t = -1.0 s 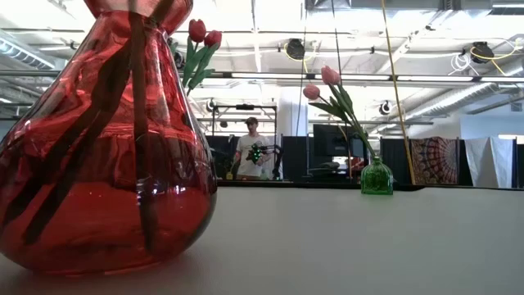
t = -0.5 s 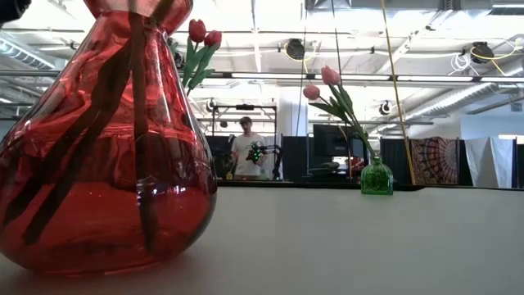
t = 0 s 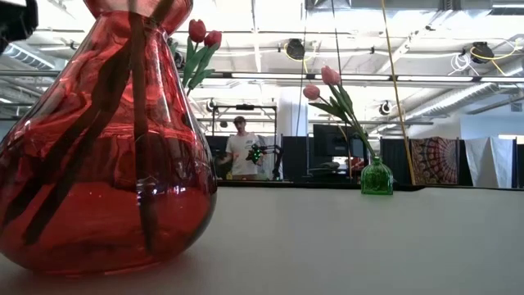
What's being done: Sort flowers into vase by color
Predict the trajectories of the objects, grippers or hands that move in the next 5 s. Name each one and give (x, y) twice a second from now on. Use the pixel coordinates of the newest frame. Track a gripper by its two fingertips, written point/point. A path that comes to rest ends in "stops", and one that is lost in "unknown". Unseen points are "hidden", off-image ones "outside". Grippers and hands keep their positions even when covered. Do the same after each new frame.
robot's left gripper: outside outside (81, 11)/outside (67, 60)/(60, 46) (59, 67)/(52, 53) (25, 21)/(3, 3) (4, 11)/outside (4, 11)/outside (52, 53)/(36, 40) (80, 42)/(61, 29) (101, 65)/(84, 54)
robot's right gripper: outside outside outside (469, 9)/(429, 50) (445, 53)/(418, 84) stops

